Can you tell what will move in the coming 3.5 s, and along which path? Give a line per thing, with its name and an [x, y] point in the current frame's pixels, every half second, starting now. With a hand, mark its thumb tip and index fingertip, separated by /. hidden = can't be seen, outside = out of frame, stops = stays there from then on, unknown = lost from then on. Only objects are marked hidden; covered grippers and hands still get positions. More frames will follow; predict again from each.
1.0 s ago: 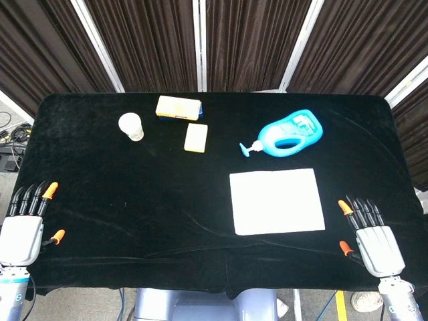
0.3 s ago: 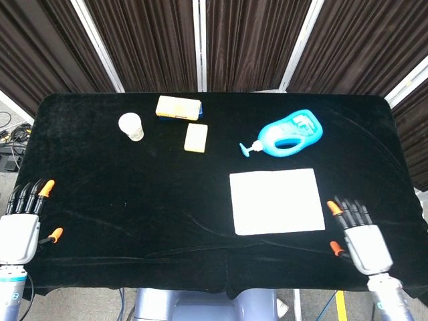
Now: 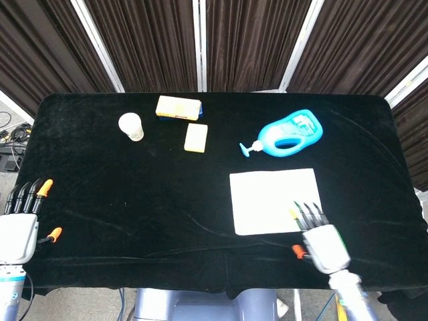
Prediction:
white-paged notebook: [277, 201] [277, 201] [277, 201] [277, 201] [277, 201] [278, 199] [287, 197] [296, 197]
right robot hand: [294, 246]/[290, 209] [263, 240]/[258, 202] [256, 235]/[253, 196] [250, 239]/[248, 201] [247, 235]/[246, 198] [253, 230]/[250, 193] [267, 223]/[267, 184] [278, 220]/[282, 179]

